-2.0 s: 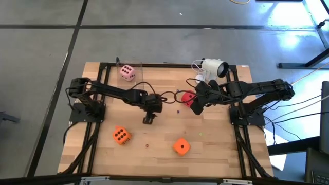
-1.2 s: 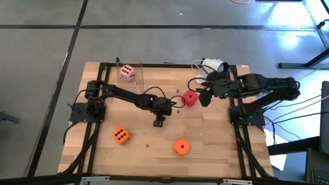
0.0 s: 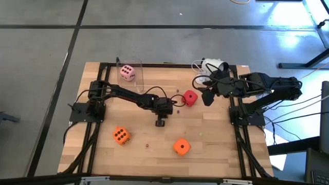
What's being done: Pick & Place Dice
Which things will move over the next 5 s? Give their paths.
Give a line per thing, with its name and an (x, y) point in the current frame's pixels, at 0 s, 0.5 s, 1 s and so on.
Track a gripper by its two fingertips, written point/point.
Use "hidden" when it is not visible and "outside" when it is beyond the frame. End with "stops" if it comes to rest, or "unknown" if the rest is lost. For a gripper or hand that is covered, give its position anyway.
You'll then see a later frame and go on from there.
robot's left gripper: (167, 115)/(167, 116) (168, 115)/(168, 115) (169, 109)/(169, 109) (158, 89)/(158, 89) (136, 78)/(136, 78) (131, 82)/(132, 82) (128, 84)/(128, 84) (128, 85)/(128, 86) (127, 84)/(130, 87) (128, 92)/(131, 96) (120, 118)/(121, 122)

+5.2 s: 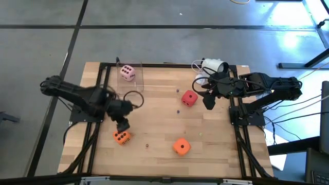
large orange die showing six: (122, 136) (122, 136) (122, 136) (122, 136) (122, 136) (122, 135) (121, 133) (120, 132) (119, 132) (125, 131) (132, 124)
robot's left gripper: (126, 122)/(128, 127) (129, 140)/(131, 145) (129, 139)/(130, 143) (128, 140)/(129, 148) (124, 139)/(127, 148) (121, 137)/(124, 145) (118, 133)/(121, 141) (118, 135)/(120, 137) (119, 134)/(120, 137) (123, 137)/(124, 138) (132, 132)/(133, 133)
robot's right gripper: (198, 93)/(202, 87) (198, 94)/(201, 88) (198, 95)/(201, 90) (198, 98)/(201, 93) (198, 98)/(202, 94) (197, 99)/(201, 94) (197, 99)/(201, 95) (195, 100)/(198, 97) stops

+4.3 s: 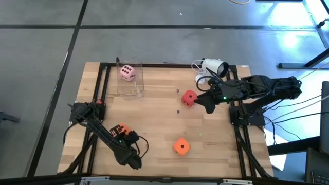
large orange die showing six: (122, 131) (129, 131) (137, 113) (137, 89) (134, 82) (133, 80) (135, 84) (136, 86) stops
robot's left gripper: (122, 136)/(123, 137) (129, 136)/(130, 137) (138, 119)/(138, 120) (137, 94)/(138, 94) (131, 77)/(131, 77) (130, 77)/(130, 77) (134, 81)/(134, 81) (135, 83)/(135, 83) (136, 84)/(136, 84) (138, 88)/(138, 90) (137, 83)/(138, 89)

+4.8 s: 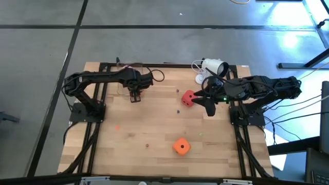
robot's left gripper: (135, 85)/(136, 91) (138, 90)/(140, 96) (133, 105)/(133, 111) (117, 110)/(120, 116) (112, 120)/(116, 125) (114, 126)/(118, 129) (115, 126)/(119, 130) (115, 127)/(119, 131) (115, 128)/(119, 133) (116, 130)/(118, 132) (116, 131)/(116, 131)

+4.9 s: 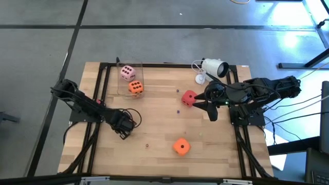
robot's left gripper: (116, 131)/(117, 131) (118, 131)/(118, 131) (126, 126)/(126, 126) (130, 105)/(130, 105) (127, 85)/(127, 86) (126, 81)/(126, 81) (127, 81)/(127, 82) (124, 81)/(124, 81) (124, 82)/(127, 84) (121, 85)/(125, 89) (122, 85)/(126, 89)

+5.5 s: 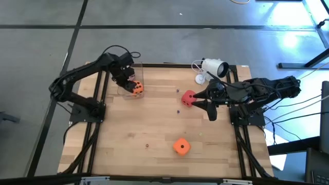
robot's left gripper: (128, 89)/(133, 92) (139, 81)/(141, 86) (140, 85)/(142, 92) (139, 87)/(140, 95) stops
robot's right gripper: (192, 103)/(193, 97) (192, 100)/(194, 94) (186, 102)/(190, 95) (186, 101)/(191, 94) (186, 103)/(189, 96) (186, 105)/(189, 98) (187, 102)/(189, 97) (187, 100)/(188, 100) (181, 102)/(181, 102) (183, 101)/(183, 101) (187, 99)/(187, 99)

